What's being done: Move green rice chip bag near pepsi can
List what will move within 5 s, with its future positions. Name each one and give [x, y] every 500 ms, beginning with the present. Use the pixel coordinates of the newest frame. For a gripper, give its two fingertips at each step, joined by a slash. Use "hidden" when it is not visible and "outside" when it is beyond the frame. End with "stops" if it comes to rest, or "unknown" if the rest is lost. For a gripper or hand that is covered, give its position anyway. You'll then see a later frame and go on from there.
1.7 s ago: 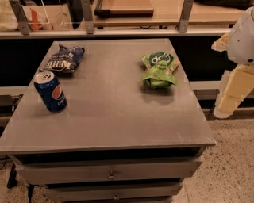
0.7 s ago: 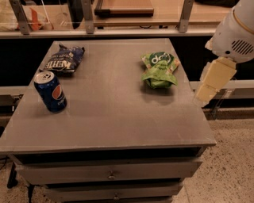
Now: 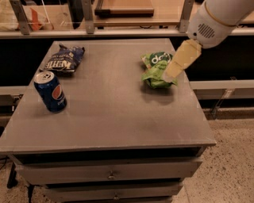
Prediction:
green rice chip bag: [160, 70] [160, 70] [160, 70] [160, 70] [160, 70] [160, 70] [160, 70] [160, 70] [160, 67] [159, 61] [159, 51]
robot gripper: [167, 79]/[193, 38] [165, 77]/[192, 37] [157, 73]/[186, 38] [144, 67]/[179, 42] [136, 64]/[176, 49] [133, 66]/[175, 58] [139, 71]/[173, 66] [145, 74]/[170, 70] [151, 68]/[168, 64] [156, 59]/[165, 57] [156, 51]/[164, 48]

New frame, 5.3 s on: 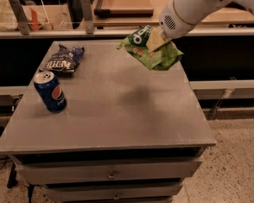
green rice chip bag: [151, 48] [139, 48] [137, 48] [134, 59] [126, 78] [116, 92] [107, 101] [100, 102] [96, 100] [96, 99] [99, 104]
robot gripper: [150, 50]/[157, 45] [140, 49]/[147, 44] [137, 50]/[144, 44] [136, 61]/[142, 54] [130, 79]/[134, 69] [121, 94]/[124, 80] [113, 101]/[113, 85] [105, 102]/[105, 86] [101, 100]/[101, 84] [100, 99]/[100, 83] [103, 109]/[101, 71]

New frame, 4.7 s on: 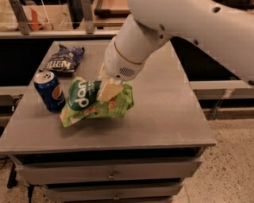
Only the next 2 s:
green rice chip bag: [96, 100] [100, 106] [102, 108] stops
robot gripper: [100, 100]/[100, 83] [105, 114]/[101, 65] [108, 118]/[102, 59] [112, 115]/[107, 57] [121, 110]/[117, 54]

